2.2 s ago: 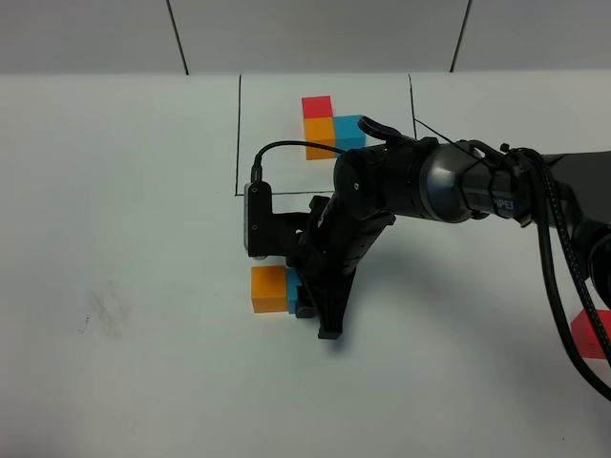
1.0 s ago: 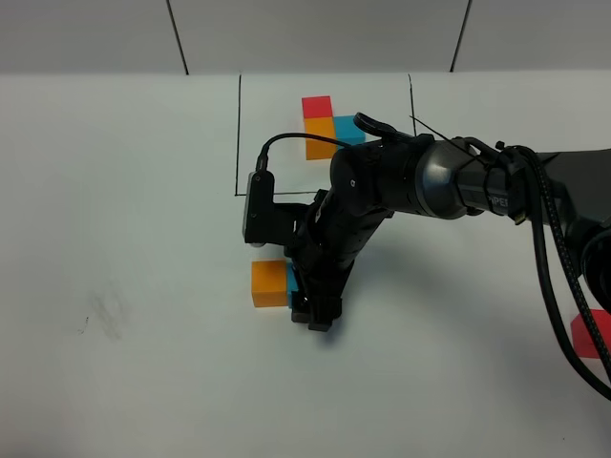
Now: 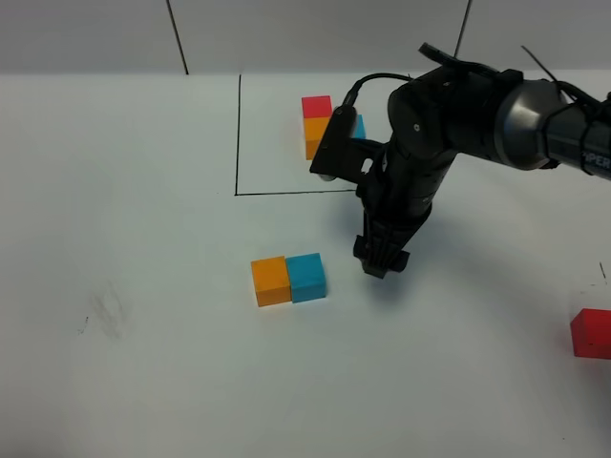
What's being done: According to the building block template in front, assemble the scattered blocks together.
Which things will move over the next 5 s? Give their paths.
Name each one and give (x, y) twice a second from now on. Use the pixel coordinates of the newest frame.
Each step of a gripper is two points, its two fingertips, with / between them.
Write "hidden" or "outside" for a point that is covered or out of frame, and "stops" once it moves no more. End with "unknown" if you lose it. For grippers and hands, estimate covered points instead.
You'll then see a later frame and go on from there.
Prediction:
red block: (594, 333) (594, 333) (594, 333) (594, 333) (594, 333) (594, 333) (593, 331) (586, 315) (528, 219) (438, 144) (331, 154)
black robot gripper: (364, 256)/(374, 206) (460, 248)/(478, 201) (551, 280)/(586, 240) (578, 334)/(607, 300) (573, 338)/(609, 317) (569, 342)/(609, 331) (578, 343)/(609, 325) (573, 331)/(602, 306) (524, 240)/(534, 203) (440, 167)/(434, 124) (332, 174)/(327, 135)

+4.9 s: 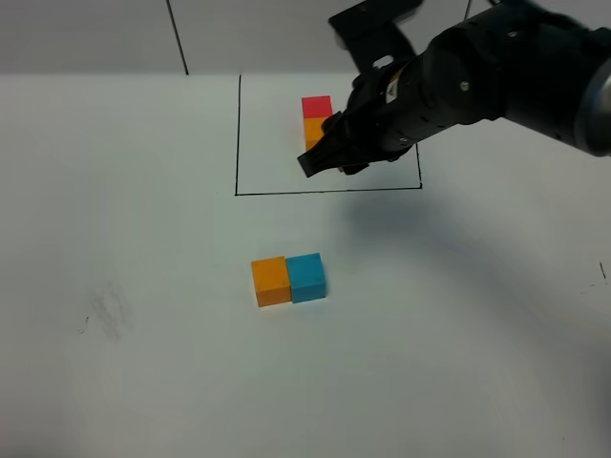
red block: (351, 148) (270, 174) (266, 189) (264, 200) (286, 204) (294, 204) (277, 205) (271, 222) (267, 230) stops
black robot gripper: (352, 169)/(347, 129) (271, 191)/(265, 155) (265, 204)/(267, 170) (254, 212)/(275, 187) (267, 212)/(305, 200) (273, 212)/(314, 203) (255, 212)/(299, 205) (248, 229)/(293, 222) (244, 238)/(289, 230) stops

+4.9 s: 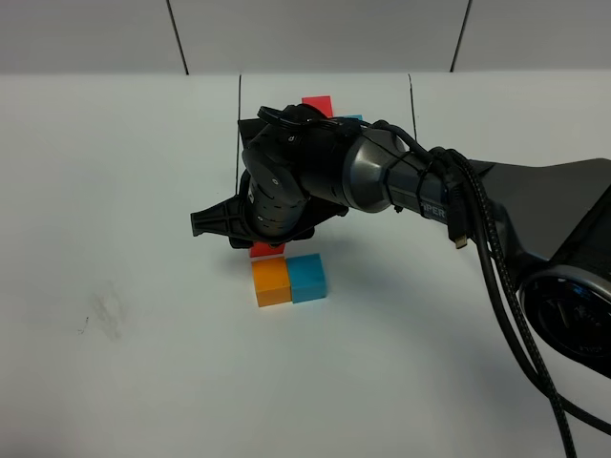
red block: (266, 234) (267, 238) (266, 248) (266, 252) stops
black robot gripper: (243, 242)/(288, 234) (245, 246)/(289, 238) (245, 256)/(288, 247) (245, 260)/(288, 251) (245, 260)/(288, 251) (245, 260)/(288, 251) (245, 260)/(288, 251) (245, 261)/(288, 251) (241, 265)/(295, 249) (225, 272)/(318, 245) (228, 274)/(324, 247)

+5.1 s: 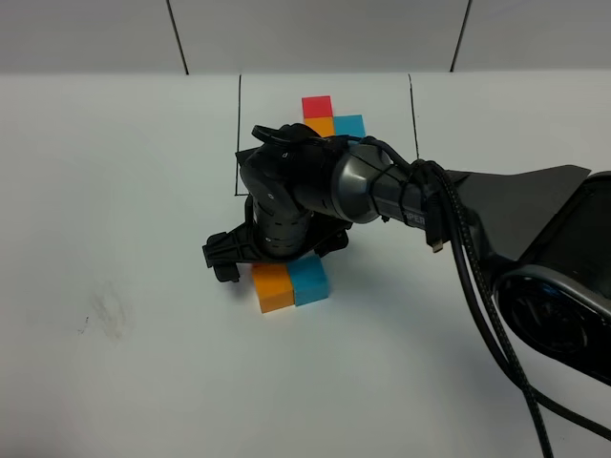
black robot gripper: (228, 275)/(325, 247) (226, 215)/(332, 185) (284, 198)/(294, 196) (361, 162)/(370, 160) (449, 153)/(457, 151) outside outside outside outside outside outside

